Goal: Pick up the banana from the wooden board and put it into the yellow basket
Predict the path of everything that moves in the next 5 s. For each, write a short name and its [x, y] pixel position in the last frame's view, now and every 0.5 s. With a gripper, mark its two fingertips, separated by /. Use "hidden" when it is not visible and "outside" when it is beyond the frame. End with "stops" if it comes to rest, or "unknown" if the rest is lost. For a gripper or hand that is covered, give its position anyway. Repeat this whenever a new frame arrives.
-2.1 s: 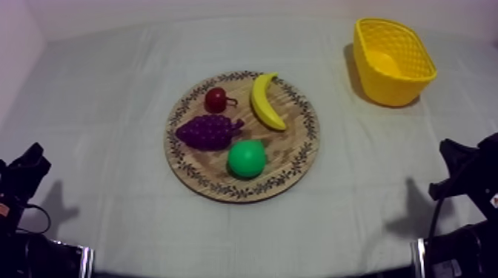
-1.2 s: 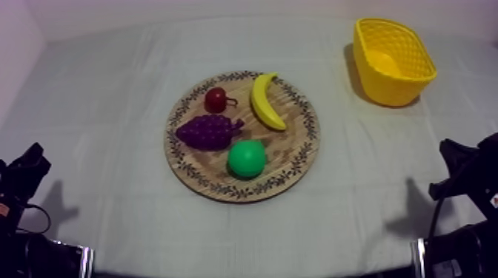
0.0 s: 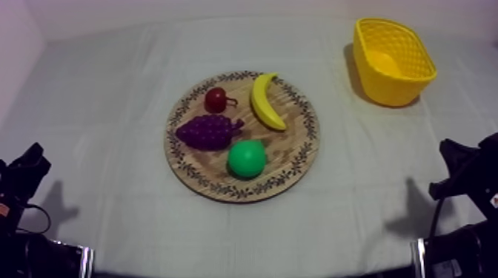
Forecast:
robot's right gripper: [443, 144]/[444, 144] [443, 144]/[444, 144] [449, 116]/[450, 116] [449, 54]/[450, 54] outside [327, 14]/[327, 14] [298, 14]/[300, 13] [265, 37]/[319, 16] [255, 66]/[304, 45] [245, 97]/[285, 79] [247, 106]/[274, 93]

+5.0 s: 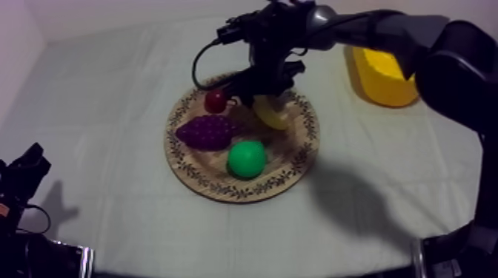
yellow toy banana: [264, 103] [268, 102] [291, 54] [362, 39] [414, 34] [392, 64] [387, 66] stops
robot's right gripper: [247, 106]/[274, 93] [253, 108]/[268, 101] [275, 58]/[292, 52] [355, 9]/[371, 7] [410, 27]/[425, 25] [389, 43]/[424, 38] [416, 51]/[448, 49] [432, 98]/[457, 100] [430, 142]/[447, 136] [438, 144]/[439, 144] [438, 144]/[439, 144]

